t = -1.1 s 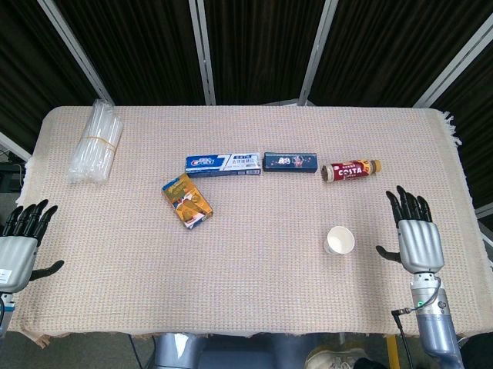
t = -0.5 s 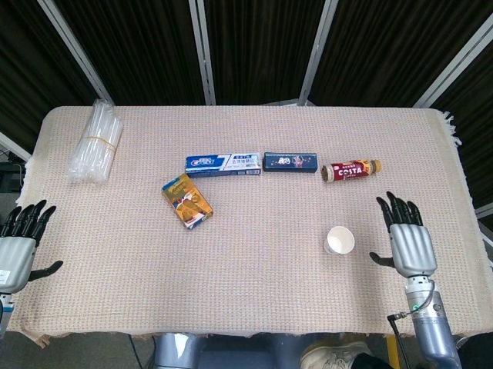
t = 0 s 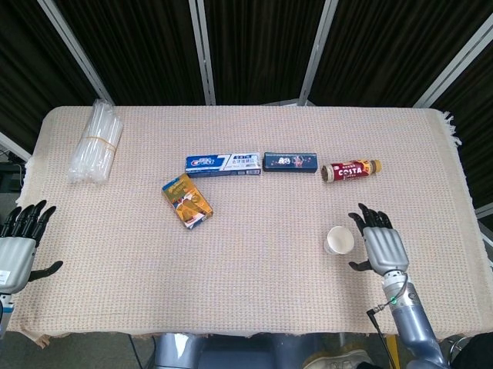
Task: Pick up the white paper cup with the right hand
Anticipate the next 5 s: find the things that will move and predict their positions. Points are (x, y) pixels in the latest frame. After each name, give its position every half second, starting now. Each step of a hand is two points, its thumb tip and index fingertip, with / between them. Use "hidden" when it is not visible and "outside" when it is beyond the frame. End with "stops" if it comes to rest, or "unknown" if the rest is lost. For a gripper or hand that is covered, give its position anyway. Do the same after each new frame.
white paper cup: (339, 241) (339, 241) (337, 239) (332, 237) (326, 235) (337, 230) (337, 230) (334, 231) (321, 227) (318, 227) (324, 232)
right robot hand: (350, 263)/(349, 214) (343, 261)/(343, 215) (336, 255)/(337, 219) (329, 248)/(331, 224) (326, 246)/(331, 218) (345, 246)/(353, 204) (337, 249)/(339, 215) (329, 245)/(330, 217) (314, 236)/(320, 214) (310, 233)/(321, 215) (317, 238)/(334, 217)

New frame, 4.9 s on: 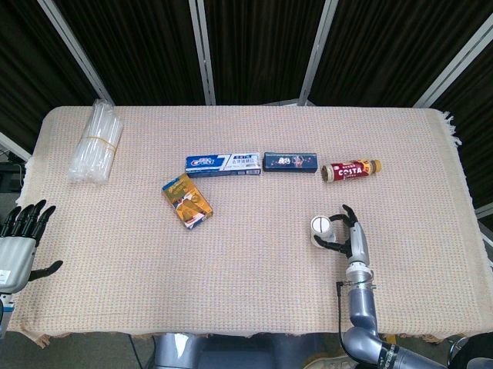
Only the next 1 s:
white paper cup: (323, 231) (331, 235) (332, 236)
right robot hand: (315, 236)/(329, 219) (324, 244)/(352, 208) (347, 228)/(373, 184)

